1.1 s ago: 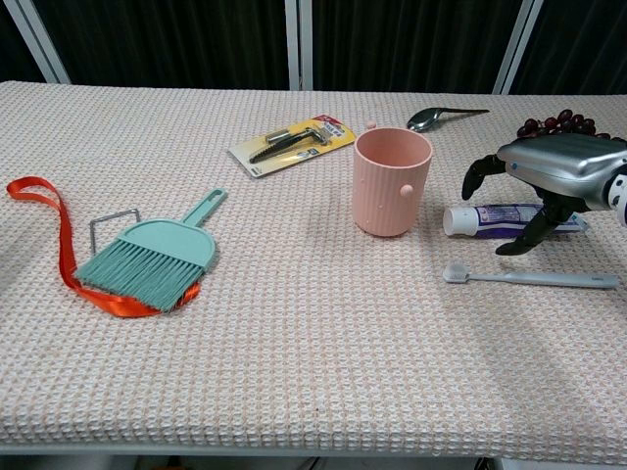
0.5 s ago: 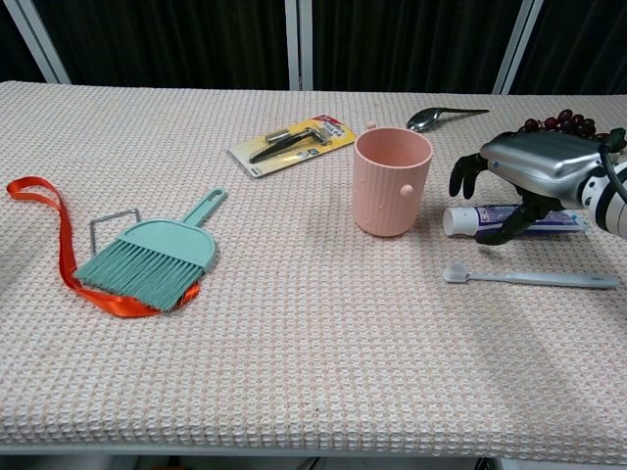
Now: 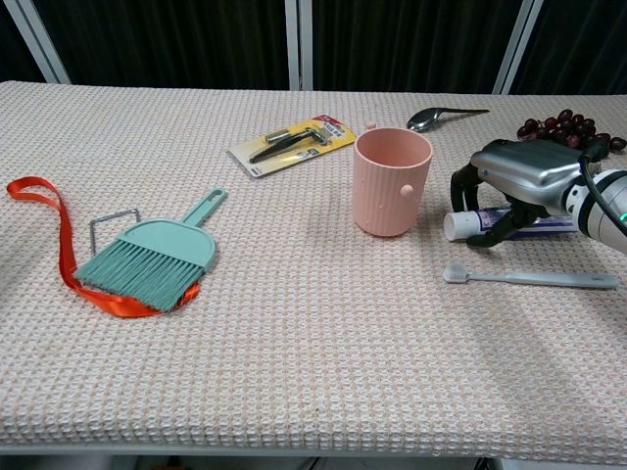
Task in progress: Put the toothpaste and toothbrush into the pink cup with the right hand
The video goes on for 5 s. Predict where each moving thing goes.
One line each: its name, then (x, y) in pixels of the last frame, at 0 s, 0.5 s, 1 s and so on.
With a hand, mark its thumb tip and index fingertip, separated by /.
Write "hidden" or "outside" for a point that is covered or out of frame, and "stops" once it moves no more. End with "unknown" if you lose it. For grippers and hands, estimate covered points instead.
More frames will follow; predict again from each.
purple toothpaste tube: (514, 222) (541, 161) (503, 59) (400, 42) (382, 90) (390, 136) (387, 151) (383, 159) stops
right robot hand: (469, 241)/(473, 211) (496, 161)/(512, 134) (526, 70)/(549, 46) outside (365, 51)/(383, 36) (373, 104)/(387, 87) (369, 121)/(382, 102) (365, 133)/(378, 112) (366, 145)/(376, 110) (375, 147)/(380, 86) (426, 141)/(443, 49)

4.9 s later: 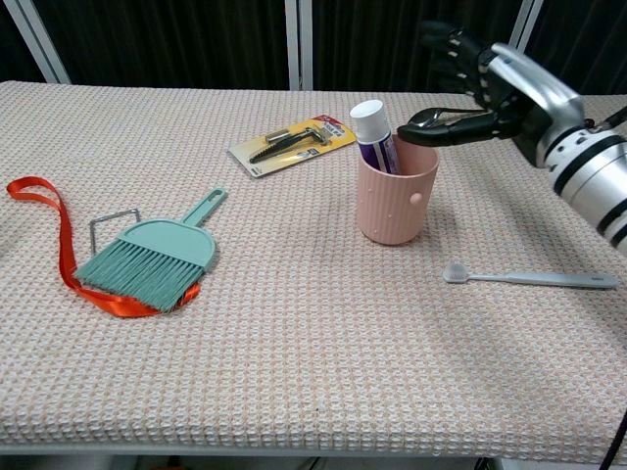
pale blue toothbrush: (532, 278) (532, 278) (532, 278) (532, 278) (531, 278) (531, 278) (535, 273) (550, 209) (547, 41) (431, 37) (405, 76)
right robot hand: (400, 131)/(423, 35) (532, 180)/(520, 103) (543, 290)/(539, 248) (533, 287)/(528, 257) (525, 286)/(521, 266) (520, 286)/(520, 270) (522, 280)/(525, 265) (540, 218)/(546, 202) (530, 37)/(539, 29) (418, 23)/(417, 20) (396, 77)/(393, 71)

